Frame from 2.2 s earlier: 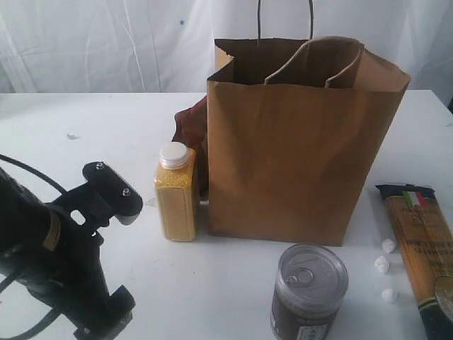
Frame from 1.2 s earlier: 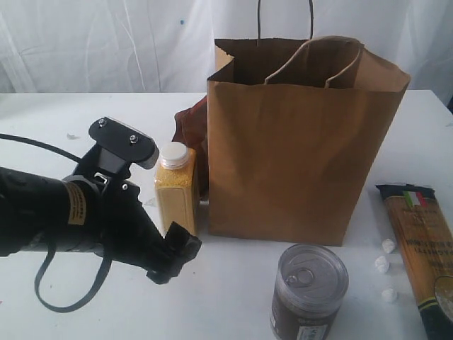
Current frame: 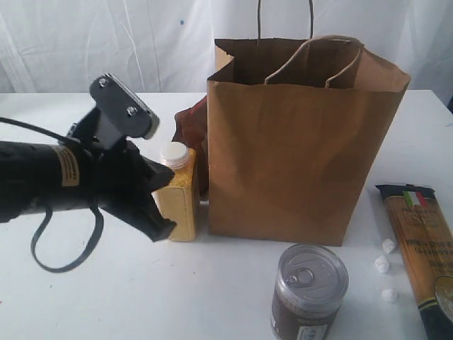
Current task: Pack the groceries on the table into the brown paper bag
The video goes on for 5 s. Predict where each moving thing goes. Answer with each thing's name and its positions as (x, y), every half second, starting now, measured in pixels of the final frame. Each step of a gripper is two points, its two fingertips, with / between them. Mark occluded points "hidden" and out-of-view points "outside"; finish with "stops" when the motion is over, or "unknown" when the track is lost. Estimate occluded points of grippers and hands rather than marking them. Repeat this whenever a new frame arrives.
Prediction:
yellow grain bottle with white cap: (177, 193) (177, 193) (177, 193) (177, 193) (177, 193) (177, 193) (177, 193) (176, 192) (172, 192) (168, 191) (170, 201)
robot's left gripper: (178, 136)/(180, 138) (80, 100)/(83, 101) (65, 138)/(68, 141) (106, 180)/(109, 180) (147, 126)/(167, 130) (132, 133)/(194, 140) (133, 134)/(194, 138) (134, 134)/(195, 138) (134, 136)/(194, 139) (138, 141)/(176, 140) (143, 150)/(182, 155)

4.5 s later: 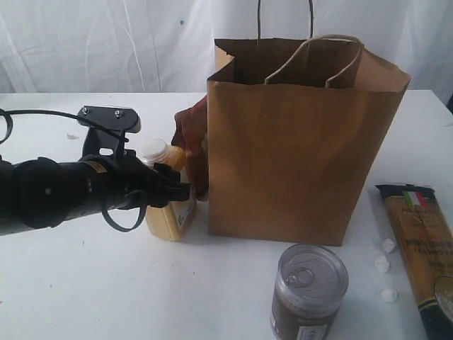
yellow grain bottle with white cap: (168, 191) (170, 201) (169, 200) (167, 51) (242, 11) (286, 32) (307, 58) (311, 75) (310, 79) (299, 80) hidden
brown paper bag with handles: (297, 140) (297, 140) (297, 140) (297, 140) (297, 140) (297, 140) (296, 141) (295, 142) (295, 142) (293, 142) (287, 143)
small brown pouch with white label: (197, 147) (197, 147) (197, 147) (197, 147) (197, 147) (197, 147) (197, 147) (197, 147) (197, 147) (197, 147) (178, 139)
robot's left gripper: (138, 141)/(176, 140) (143, 150)/(182, 155) (131, 135)/(172, 142) outside outside outside outside outside/(333, 15) outside/(333, 15) outside/(329, 21) outside/(324, 20)

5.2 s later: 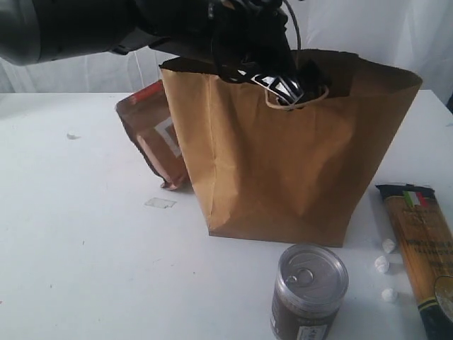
brown paper bag with handles: (285, 143) (283, 144) (276, 145) (258, 146) (273, 141) stops
small brown pouch with white label: (166, 133) (151, 141) (139, 148) stops
robot's left gripper: outside/(325, 22) outside/(328, 39) outside outside outside/(314, 38) outside/(308, 30) outside outside outside outside outside

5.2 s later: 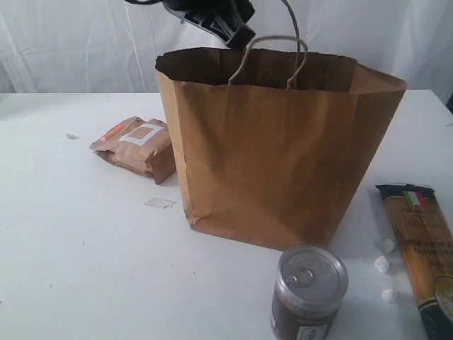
robot's right gripper: outside outside outside outside outside outside outside outside (378, 274)/(378, 274) (325, 285)/(360, 242) (283, 287)/(329, 233)

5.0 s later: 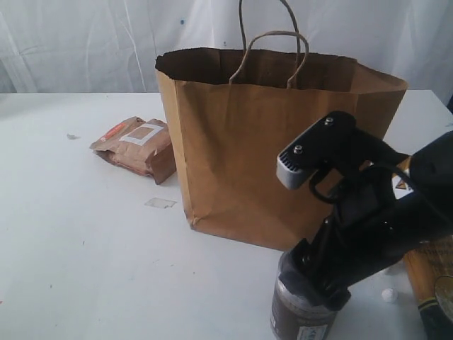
dark can with pull-tab lid: (309, 296) (311, 294) (312, 293) (312, 293) (329, 305) (342, 238) (335, 59) (344, 29) (337, 53) (331, 79) (329, 88)
robot's right gripper: (284, 286)/(330, 231) (271, 284)/(316, 233) (276, 297)/(319, 245) (285, 310)/(321, 266) (289, 317)/(325, 273) (314, 298)/(355, 249) outside (306, 21)/outside (292, 44)/(350, 12) (294, 67)/(350, 45) (290, 77)/(344, 55)

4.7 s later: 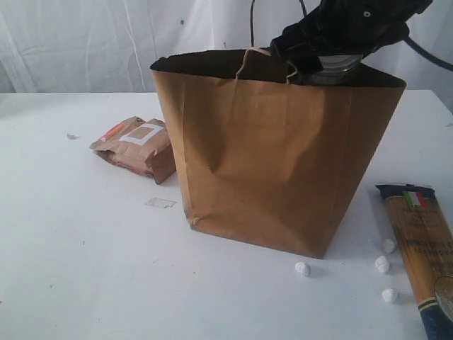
robot's right gripper: (289, 76)/(344, 55) (291, 78)/(346, 56) (294, 83)/(351, 60) (295, 96)/(360, 70) (299, 100)/(366, 73) (408, 10)/outside outside outside outside outside outside

